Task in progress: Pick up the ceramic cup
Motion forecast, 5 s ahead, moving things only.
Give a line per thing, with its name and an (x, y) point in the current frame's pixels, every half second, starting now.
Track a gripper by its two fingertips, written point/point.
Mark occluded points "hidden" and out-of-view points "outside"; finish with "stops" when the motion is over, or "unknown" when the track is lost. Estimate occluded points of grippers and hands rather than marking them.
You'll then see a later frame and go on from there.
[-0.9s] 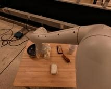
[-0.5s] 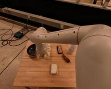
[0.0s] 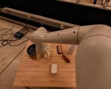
white cup: (72, 49) (72, 49) (72, 49) (72, 49) (72, 49) (72, 49) (72, 49) (72, 49) (72, 49) (73, 48) (74, 45)
robot's right gripper: (39, 59)/(49, 58) (39, 59)/(49, 58) (39, 59)/(49, 58) (41, 58)/(51, 57) (51, 52)/(61, 52) (59, 49)/(69, 49) (63, 46)/(73, 47) (64, 48)/(73, 48) (67, 49)/(71, 50) (70, 49)/(70, 49) (69, 46)/(70, 46)

